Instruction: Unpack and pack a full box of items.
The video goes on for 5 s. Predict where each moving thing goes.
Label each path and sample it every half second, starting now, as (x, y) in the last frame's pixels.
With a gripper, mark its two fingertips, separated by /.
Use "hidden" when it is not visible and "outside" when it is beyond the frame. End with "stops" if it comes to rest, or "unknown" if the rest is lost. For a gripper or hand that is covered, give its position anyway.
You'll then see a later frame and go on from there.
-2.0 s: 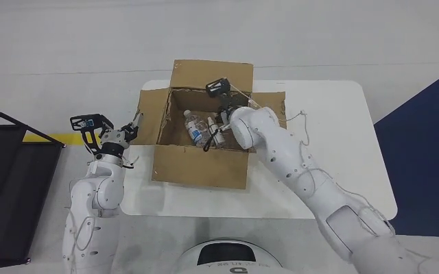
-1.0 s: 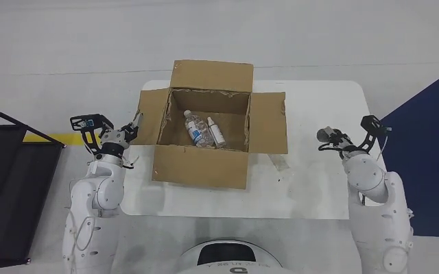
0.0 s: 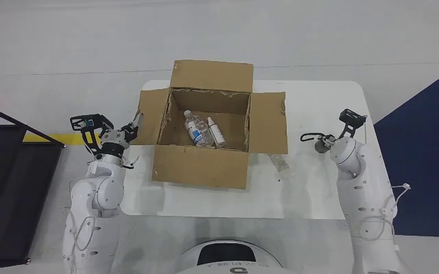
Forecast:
white spray bottle: (216, 133) (216, 133) (216, 133) (216, 133) (216, 133) (216, 133) (216, 133) hidden (214, 125) (217, 112) (225, 114)
robot's right gripper: (321, 136)/(335, 144) (315, 130)/(341, 145) (247, 116)/(283, 105) (202, 125)/(238, 101) (194, 128)/(225, 112) (206, 125)/(227, 116) (210, 128)/(225, 122) (211, 128)/(225, 123) (209, 116)/(217, 114) (211, 103)/(220, 100) (218, 107)/(227, 104)

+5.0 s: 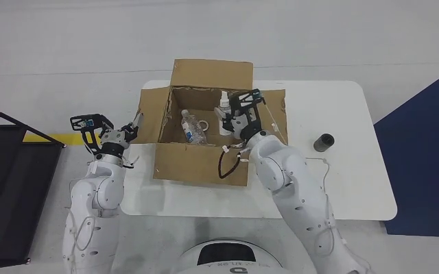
white spray bottle: (225, 114) (296, 100) (352, 109) (367, 118) (363, 117) (351, 123) (356, 127) (350, 130) (354, 134) (361, 135) (351, 139)
robot's right gripper: (218, 107)/(227, 104) (295, 87)/(304, 87) (373, 101)/(379, 106) (373, 108)/(381, 114) (370, 106)/(377, 111) (349, 115)/(357, 117) (362, 117)/(370, 119) (347, 122)/(356, 123) (351, 124)/(360, 125) (357, 126)/(368, 127) (347, 130)/(357, 130)

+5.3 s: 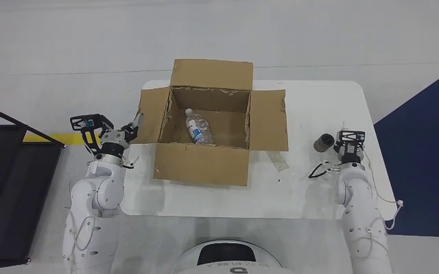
robot's right gripper: (341, 132)/(350, 132) (328, 133)/(362, 135) (336, 127)/(375, 134) (335, 123)/(376, 133) (318, 113)/(357, 116) (258, 133)/(292, 109) (235, 145)/(261, 111) (193, 121)/(219, 100) (186, 132)/(212, 115) (187, 133)/(210, 119) (195, 133)/(210, 125)

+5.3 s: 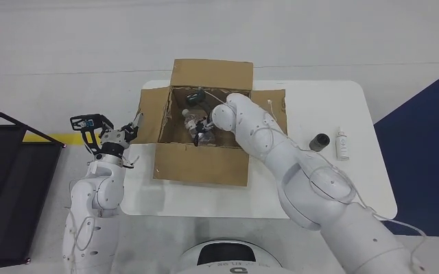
clear water bottle: (198, 129) (220, 122) (243, 116) (266, 109) (304, 117) (304, 125) (298, 131) (291, 138) stops
robot's right gripper: (193, 131)/(206, 123) (184, 119)/(194, 108) (198, 116)/(206, 99) (262, 119)/(272, 101) (307, 123)/(319, 116) (298, 128)/(311, 129) (293, 131)/(305, 134) (293, 135)/(305, 139) (294, 130)/(315, 131) (256, 130)/(289, 101) (227, 120)/(255, 89)

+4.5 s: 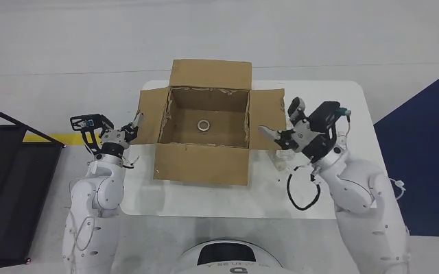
robot's right gripper: (256, 130)/(289, 101) (227, 120)/(255, 89) (208, 109)/(236, 91) (199, 122)/(215, 109) (204, 122)/(213, 115) (199, 125)/(209, 116) (205, 128)/(214, 119) (209, 118)/(209, 118) (197, 113)/(205, 106) (189, 122)/(214, 101) (201, 126)/(217, 113)

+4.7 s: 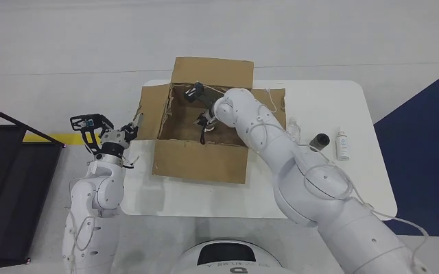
open cardboard box: (208, 119) (208, 119) (208, 119) (208, 119) (208, 119) (208, 119) (207, 120) (206, 125) stops
robot's right gripper: (191, 127)/(215, 105) (206, 127)/(216, 118) (203, 136)/(218, 121) (207, 130)/(218, 119) (210, 130)/(221, 121) (203, 121)/(213, 112) (196, 143)/(203, 131) (194, 160)/(198, 146) (190, 136)/(204, 116) (201, 129)/(212, 118) (206, 135)/(214, 125)

